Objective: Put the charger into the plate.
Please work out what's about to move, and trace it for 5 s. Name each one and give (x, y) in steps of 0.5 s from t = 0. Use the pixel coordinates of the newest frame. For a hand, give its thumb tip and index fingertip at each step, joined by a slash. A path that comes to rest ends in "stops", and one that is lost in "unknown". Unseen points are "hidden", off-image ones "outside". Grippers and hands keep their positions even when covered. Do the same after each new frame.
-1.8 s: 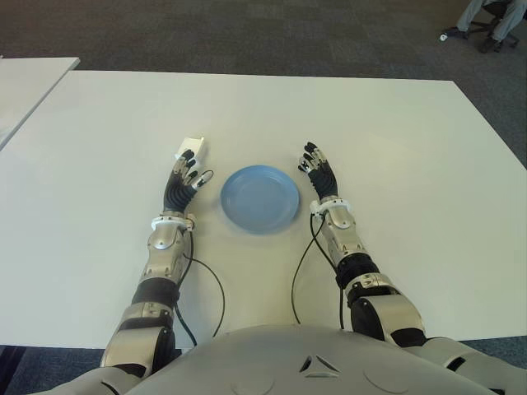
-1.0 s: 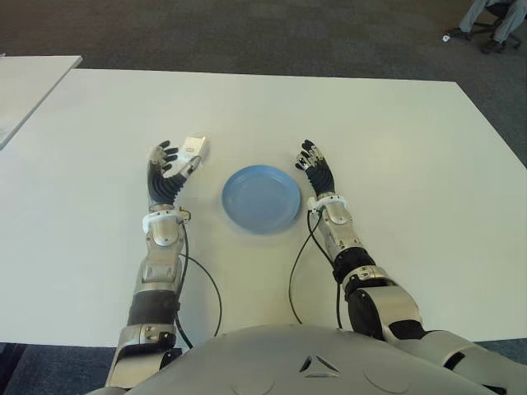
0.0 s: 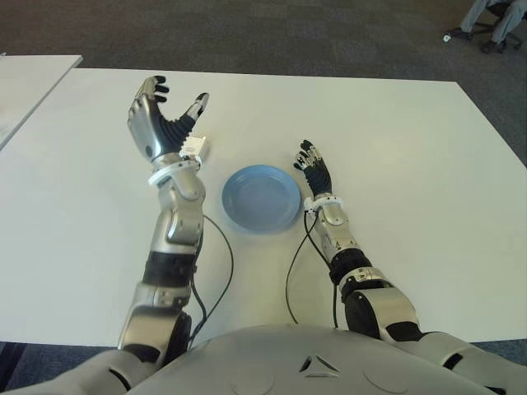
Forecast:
white charger: (192, 150) (192, 150) hidden (192, 150) (192, 150) (192, 150) (192, 150) (191, 151) (188, 153) (182, 162) (183, 167)
left robot hand: (207, 94)/(165, 78) (226, 105)/(184, 73) (228, 148)/(203, 112) (224, 164)/(204, 130) (223, 165)/(203, 132) (222, 166)/(202, 133) (220, 167)/(202, 135) (211, 179)/(197, 145) (201, 192)/(191, 156) (193, 204)/(185, 166) (190, 211)/(184, 172)

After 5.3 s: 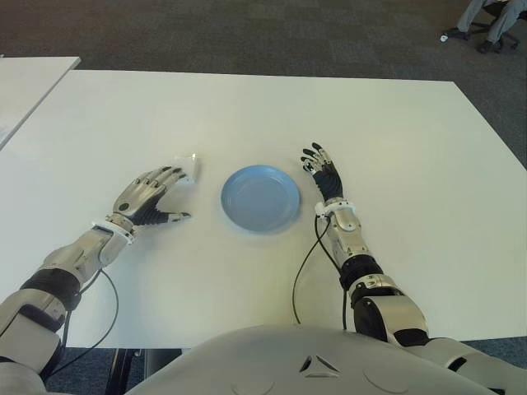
left robot hand: (190, 216)/(186, 174) (189, 226)/(189, 182) (186, 234)/(192, 188) (187, 231)/(193, 184) (201, 212)/(196, 165) (214, 188)/(199, 148) (212, 188)/(196, 150) (210, 188)/(195, 150) (208, 188)/(194, 150) (205, 189)/(190, 151) (200, 189)/(183, 153)

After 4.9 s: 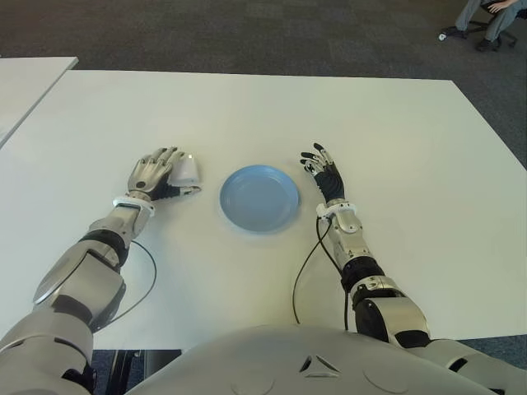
white charger: (186, 171) (186, 171) (186, 171) (186, 171) (186, 172) (186, 174) (185, 177) (184, 178) (191, 173) (201, 153) (217, 146)
left robot hand: (201, 189)/(184, 153) (198, 189)/(179, 155) (195, 188)/(175, 154) (194, 188)/(174, 154) (194, 187)/(173, 159) (193, 189)/(174, 161) (191, 192)/(175, 163) (190, 194)/(175, 164) (198, 188)/(180, 158) (210, 172)/(188, 140) (227, 166)/(203, 132)

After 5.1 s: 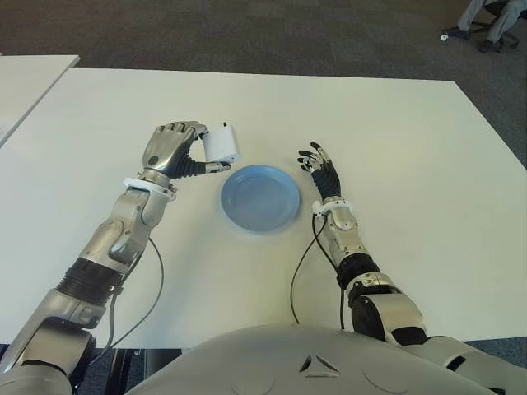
white charger: (221, 146) (248, 162) (257, 178) (257, 184) (254, 186) (251, 187) stops
left robot hand: (231, 166)/(207, 132) (254, 181)/(235, 147) (262, 195)/(246, 162) (261, 201)/(247, 169) (256, 200)/(246, 165) (252, 197)/(245, 158) (249, 195)/(244, 152) (248, 188)/(243, 142) (241, 177)/(233, 133) (224, 175)/(211, 142) (207, 172)/(190, 151)
right robot hand: (302, 166)/(311, 142) (302, 166)/(311, 142) (303, 166)/(312, 142) (302, 167)/(311, 143) (298, 168)/(306, 145) (295, 169)/(300, 148) (292, 170)/(295, 149) (291, 170)/(294, 150) (291, 171)/(294, 150) (292, 173)/(297, 149) (292, 174)/(300, 149)

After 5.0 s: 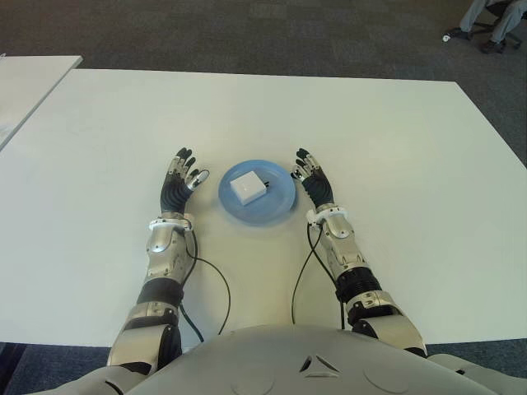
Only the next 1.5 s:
left robot hand: (207, 172)/(190, 151) (213, 174)/(196, 152) (218, 175)/(202, 152) (221, 176)/(205, 153)
right robot hand: (292, 174)/(300, 149) (301, 174)/(309, 150) (309, 173)/(317, 151) (314, 172)/(323, 152)

